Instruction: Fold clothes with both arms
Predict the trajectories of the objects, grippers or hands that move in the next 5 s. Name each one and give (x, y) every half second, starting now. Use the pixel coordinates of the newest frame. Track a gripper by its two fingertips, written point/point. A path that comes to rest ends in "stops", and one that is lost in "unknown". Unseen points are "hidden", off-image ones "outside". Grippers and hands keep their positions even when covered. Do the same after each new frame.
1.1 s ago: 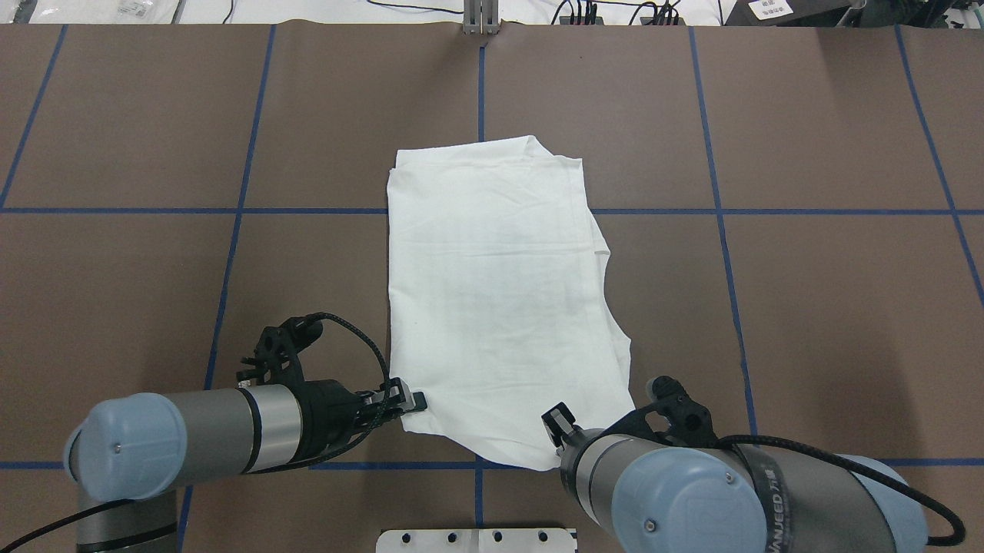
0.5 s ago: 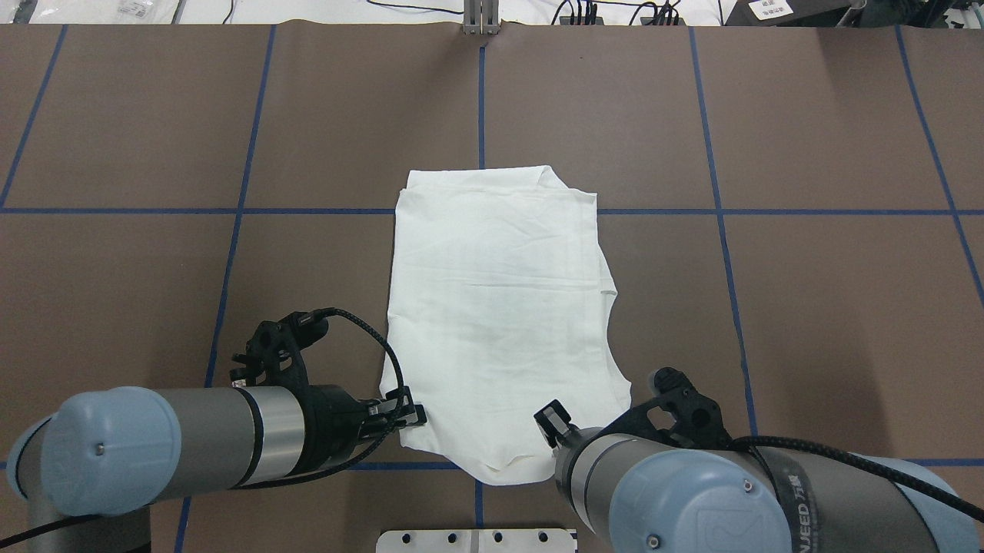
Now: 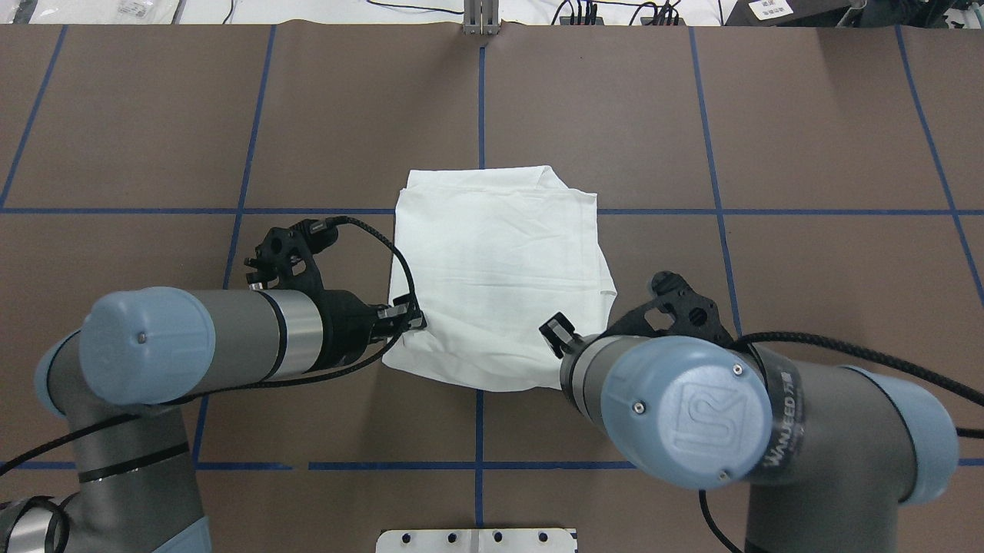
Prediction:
white garment: (501, 281) (501, 273) (500, 263) (497, 252) stops
robot's left gripper: (420, 324)/(422, 323) (415, 247)/(417, 246) (420, 211)/(422, 210) (420, 198)/(422, 198) (414, 184)/(430, 181) (381, 177)/(431, 169) (352, 177)/(403, 175) (306, 149)/(355, 159) (281, 137)/(329, 149) stops
robot's right gripper: (571, 367)/(574, 371) (555, 270)/(558, 273) (551, 214)/(553, 217) (548, 193)/(550, 195) (536, 191)/(540, 194) (513, 173)/(553, 200) (498, 180)/(547, 205) (457, 194)/(509, 208) (450, 198)/(500, 205) (474, 171)/(523, 176) (502, 116)/(552, 123)

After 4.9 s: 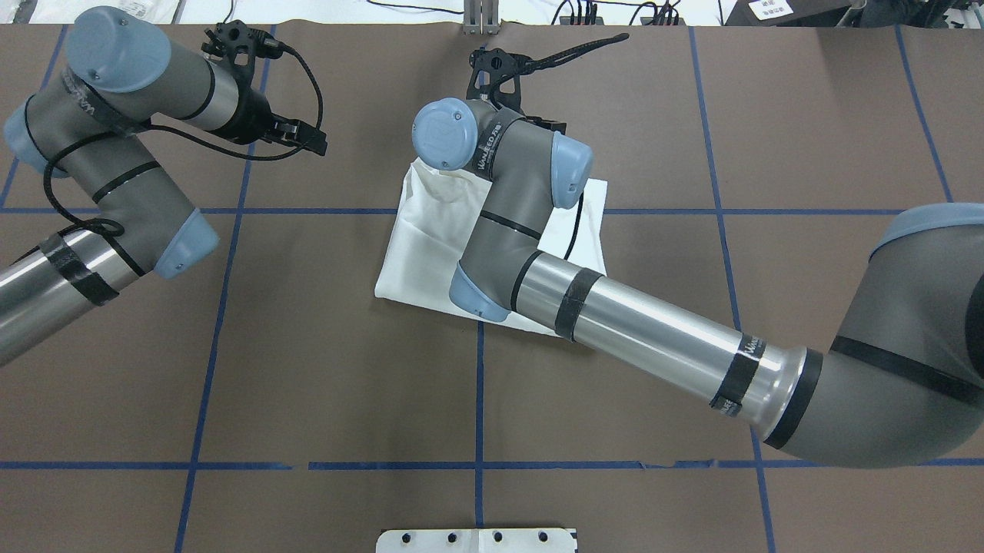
robot's left gripper: (276, 137)/(324, 149) (267, 134)/(316, 147) (191, 119)/(245, 138) (17, 114)/(72, 144) outside outside outside outside outside outside outside
robot's right gripper: (502, 120)/(551, 127) (503, 110)/(555, 112) (590, 100)/(650, 92) (776, 114)/(840, 96) (979, 178)/outside outside outside stops

